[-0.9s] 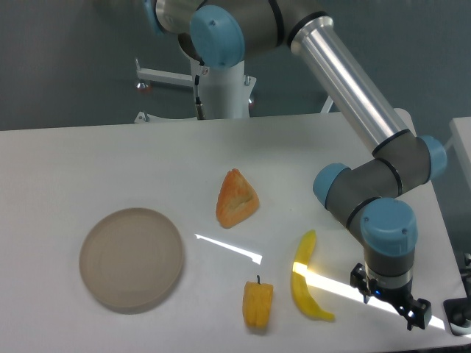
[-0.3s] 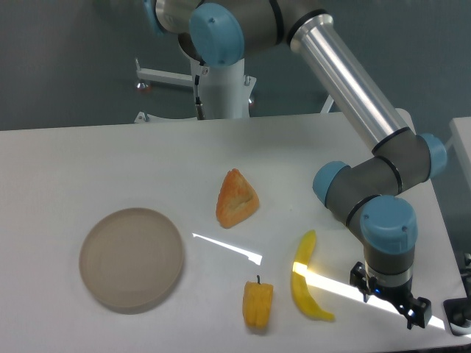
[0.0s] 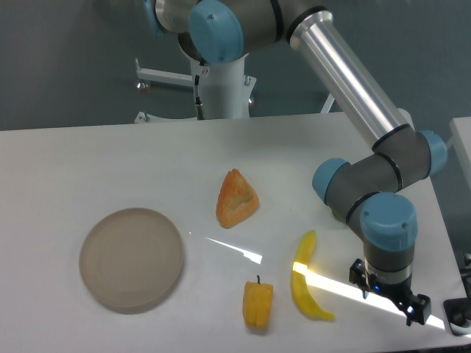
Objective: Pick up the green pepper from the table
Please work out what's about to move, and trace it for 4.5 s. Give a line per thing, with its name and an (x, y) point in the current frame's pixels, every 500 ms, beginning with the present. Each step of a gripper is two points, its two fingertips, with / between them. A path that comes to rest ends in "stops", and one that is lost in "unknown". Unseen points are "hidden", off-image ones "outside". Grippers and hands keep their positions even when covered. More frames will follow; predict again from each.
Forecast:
green bell pepper: (352, 204) (352, 204) (352, 204) (352, 204) (352, 204) (352, 204) (352, 204) (357, 207) (343, 229) (332, 241)
gripper: (411, 322)/(370, 297) (417, 274)/(376, 251) (424, 225)/(384, 207) (409, 204)/(373, 185) (389, 201)/(355, 181) (380, 209)/(347, 188) (374, 210)/(344, 190) (364, 206)/(357, 201) (354, 227)/(346, 221) (338, 245)/(330, 239)

